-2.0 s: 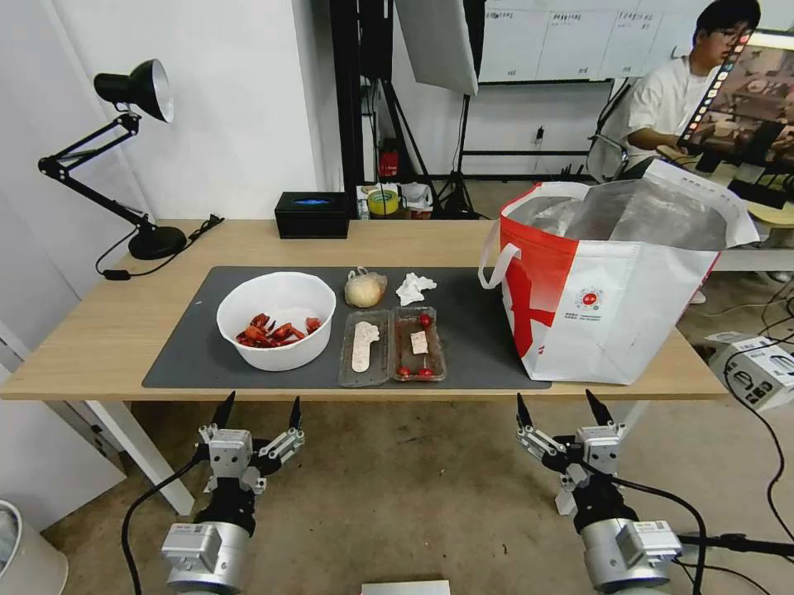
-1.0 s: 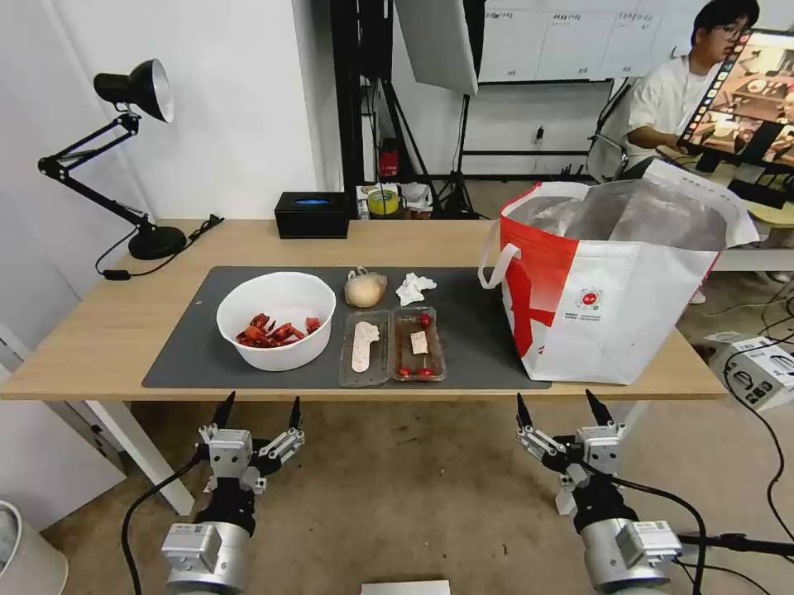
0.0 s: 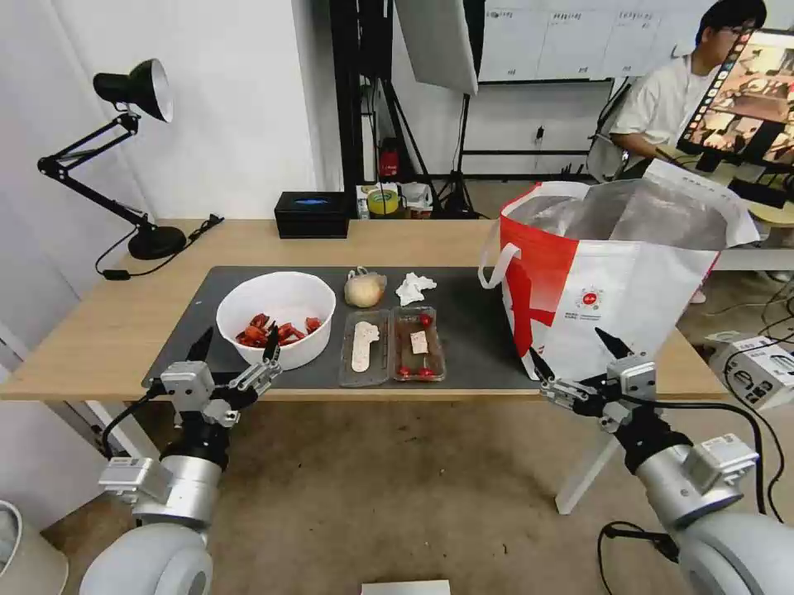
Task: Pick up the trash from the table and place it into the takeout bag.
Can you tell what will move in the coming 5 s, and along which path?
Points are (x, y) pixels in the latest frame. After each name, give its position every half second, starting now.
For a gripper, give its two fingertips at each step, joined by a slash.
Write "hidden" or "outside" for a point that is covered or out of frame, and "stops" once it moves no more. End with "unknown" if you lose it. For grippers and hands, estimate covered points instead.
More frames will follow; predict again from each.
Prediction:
robot's left gripper: (211, 335)/(278, 331) (220, 347)/(284, 343) (254, 374)/(311, 365) (287, 389)/(336, 377) (312, 390)/(364, 386) (349, 404)/(388, 384) (362, 401)/(386, 367) (372, 394)/(395, 360) (387, 391)/(411, 356) (383, 389)/(407, 353) (376, 387)/(399, 351)
robot's right gripper: (596, 335)/(531, 354) (590, 345)/(527, 361) (584, 350)/(522, 366) (579, 355)/(518, 371) (576, 359)/(515, 375) (577, 362)/(516, 378) (568, 364)/(508, 381) (565, 368)/(506, 385) (570, 368)/(511, 385) stops

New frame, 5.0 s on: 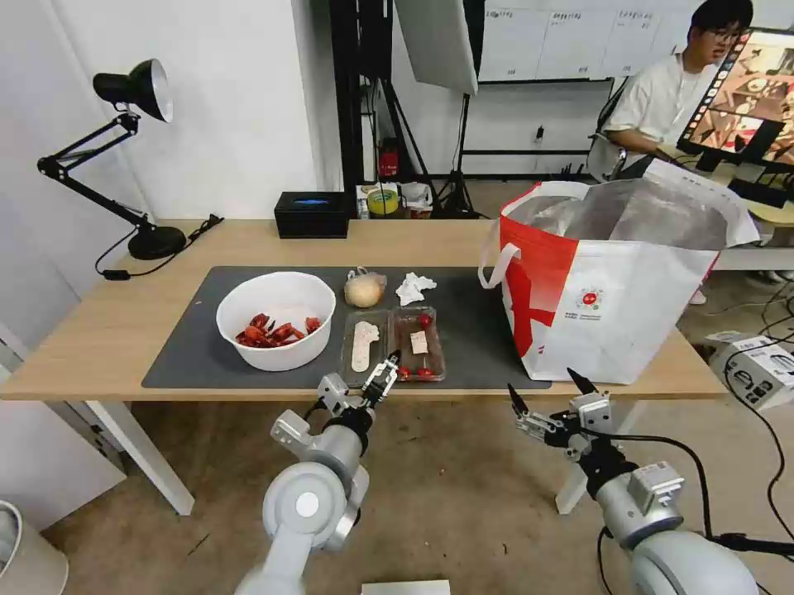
clear plastic clamshell box with food scraps: (392, 346) (393, 344) (393, 342) (397, 341) (402, 340) (408, 340) (414, 342) stops
robot's left gripper: (376, 387)/(399, 351) (371, 381)/(392, 344) (366, 373)/(387, 336) (363, 365)/(385, 328) (367, 351)/(388, 314) (376, 347)/(398, 310) (397, 351)/(421, 315) (401, 355)/(427, 321) (393, 350)/(426, 323) (415, 326)/(440, 327) (429, 331)/(429, 331)

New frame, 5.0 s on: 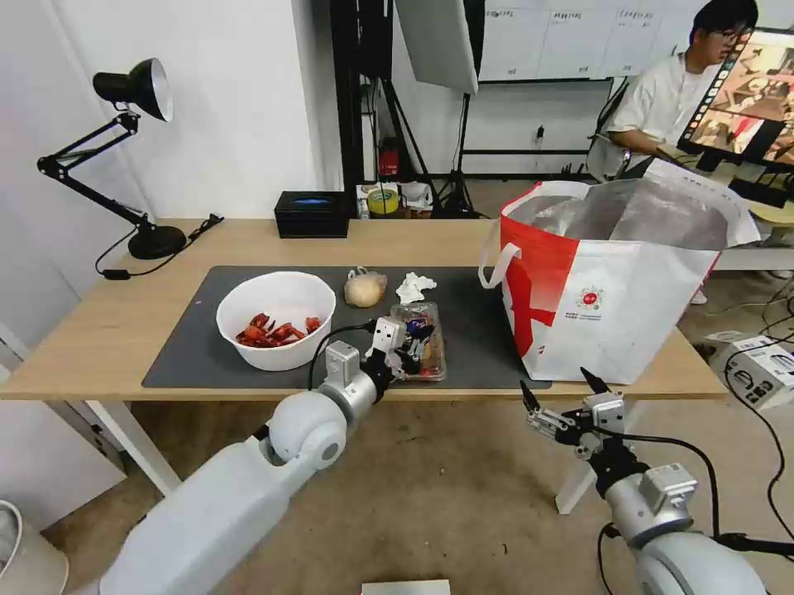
robot's left gripper: (429, 331)/(429, 331) (423, 344)/(423, 344) (425, 345)/(425, 345) (418, 348)/(418, 348) (415, 349)/(415, 349) (415, 348)/(415, 348) (416, 349)/(416, 349) (417, 350)/(417, 351) (417, 350)/(417, 350) (417, 352)/(417, 352) (407, 355)/(407, 355)
robot's right gripper: (583, 371)/(524, 382) (566, 366)/(516, 365) (528, 343)/(498, 323) (490, 327)/(466, 302) (460, 331)/(430, 309) (445, 333)/(412, 312) (438, 332)/(405, 311) (431, 340)/(398, 319) (424, 342)/(400, 326) (420, 340)/(413, 336) (421, 335)/(420, 335)

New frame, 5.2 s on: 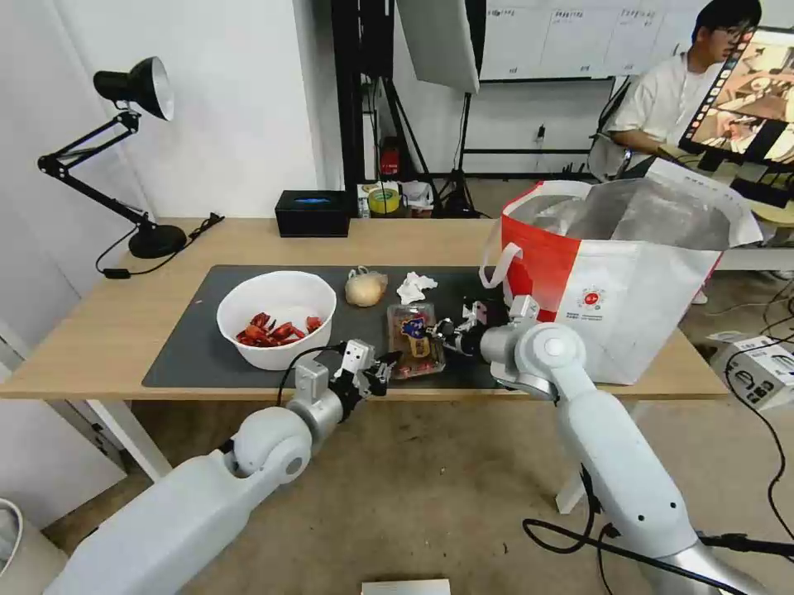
clear plastic clamshell box with food scraps: (416, 341) (418, 335) (477, 248) (536, 161) (578, 170) (614, 188) (604, 212) hidden hidden hidden hidden
robot's left gripper: (398, 353)/(399, 353) (355, 347)/(355, 347) (324, 369)/(346, 375) (297, 372)/(346, 385) (310, 373)/(360, 387) (316, 374)/(367, 388) (320, 376)/(370, 390) (319, 375)/(369, 390) (307, 367)/(358, 381) (288, 361)/(339, 374) (265, 370)/(316, 379)
robot's right gripper: (422, 331)/(422, 331) (426, 323)/(426, 323) (454, 273)/(454, 273) (553, 144)/(553, 144) (652, 126)/(651, 125) (628, 177)/(628, 177) (616, 200)/(616, 200) (615, 213)/(592, 206) (595, 173)/(545, 171) (531, 229)/(481, 251) (543, 295)/(490, 309)

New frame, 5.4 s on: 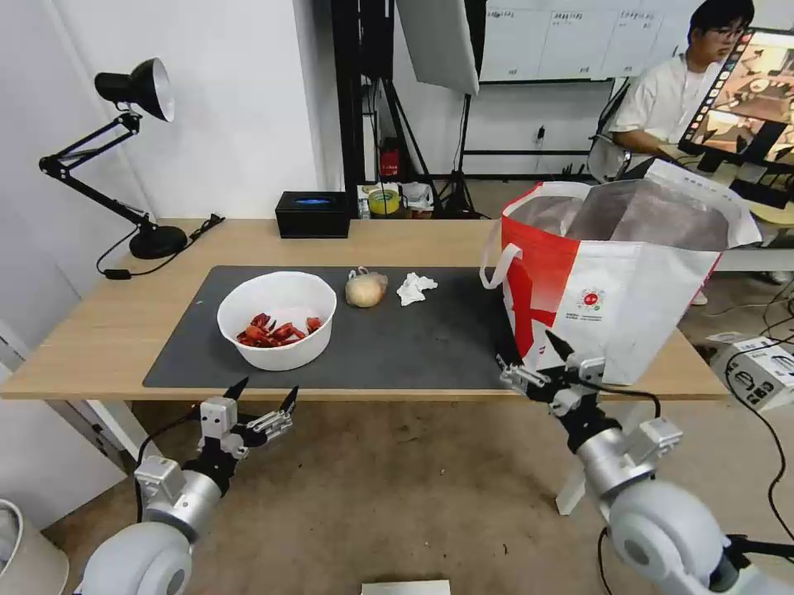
robot's left gripper: (245, 381)/(297, 389) (227, 395)/(279, 400) (230, 401)/(282, 407) (235, 398)/(287, 405) (237, 396)/(289, 402) (234, 399)/(286, 404) (231, 395)/(283, 399) stops
robot's right gripper: (546, 335)/(493, 342) (544, 380)/(492, 385) (536, 391)/(486, 395) (534, 381)/(484, 385) (497, 356)/(454, 361) (461, 319)/(420, 319) (454, 293)/(409, 292) (445, 279)/(402, 276) (442, 277)/(400, 276) (439, 278)/(398, 279) (441, 283)/(400, 284)

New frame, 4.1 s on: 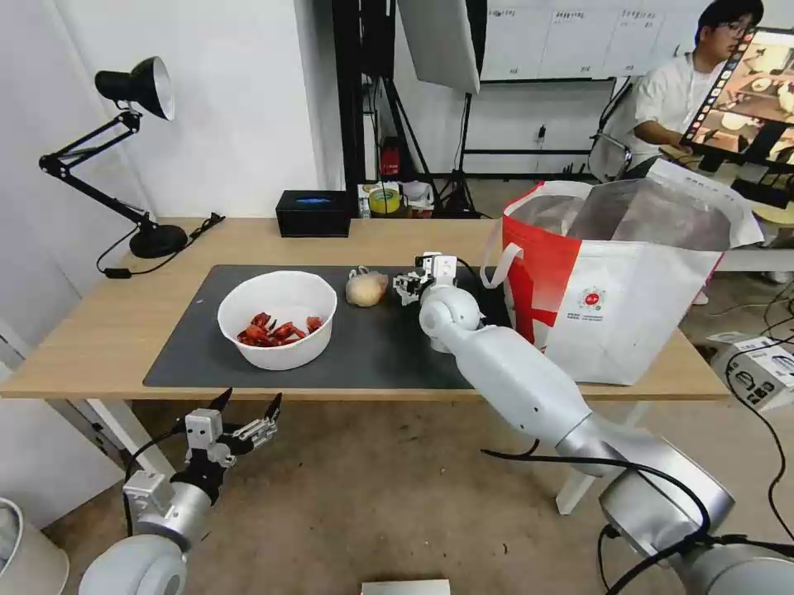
crumpled white tissue: (414, 288) (414, 288) (414, 288) (414, 288) (414, 288) (417, 283) (420, 275) (435, 251) (477, 211) (526, 184) (584, 175)
robot's left gripper: (229, 392)/(281, 395) (228, 390)/(280, 394) (230, 390)/(282, 395) (231, 391)/(282, 395) (233, 392)/(285, 396) (235, 391)/(287, 396) (239, 393)/(290, 397) (238, 392)/(290, 396) (240, 394)/(292, 399) (250, 394)/(302, 399) (258, 396)/(310, 402)
robot's right gripper: (442, 277)/(400, 275) (439, 279)/(398, 280) (443, 286)/(402, 287) (440, 289)/(405, 291) (433, 288)/(401, 289) (423, 289)/(412, 290) (422, 289)/(422, 289) (434, 265)/(434, 265) (455, 231)/(455, 231) (543, 175)/(543, 175) (603, 176)/(603, 176)

